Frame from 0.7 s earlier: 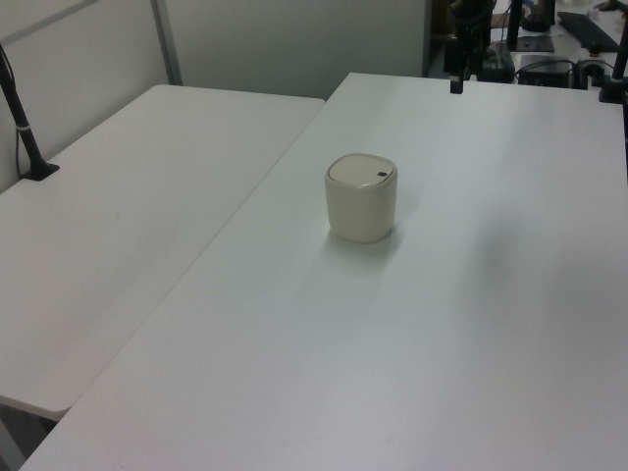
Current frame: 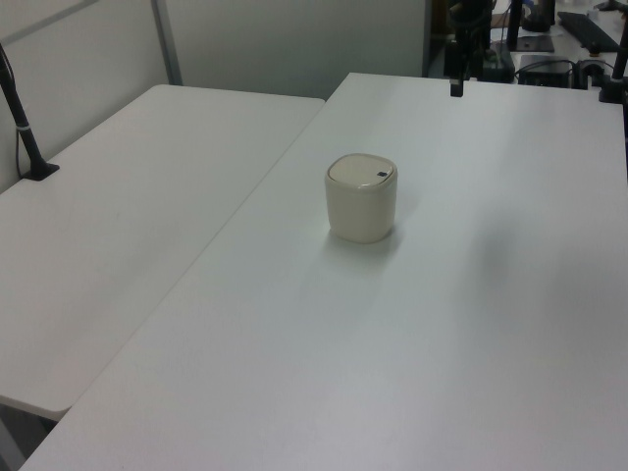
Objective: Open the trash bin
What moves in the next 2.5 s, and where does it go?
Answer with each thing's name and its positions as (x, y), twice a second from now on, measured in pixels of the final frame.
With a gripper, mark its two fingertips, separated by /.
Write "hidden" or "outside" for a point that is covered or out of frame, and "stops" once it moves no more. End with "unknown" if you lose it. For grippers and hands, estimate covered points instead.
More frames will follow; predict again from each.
gripper: (477, 78)/(458, 96) (446, 102)/(436, 112) (394, 143)/(393, 143) (367, 175)/(367, 175) (370, 167)/(369, 167) (441, 110)/(432, 120)

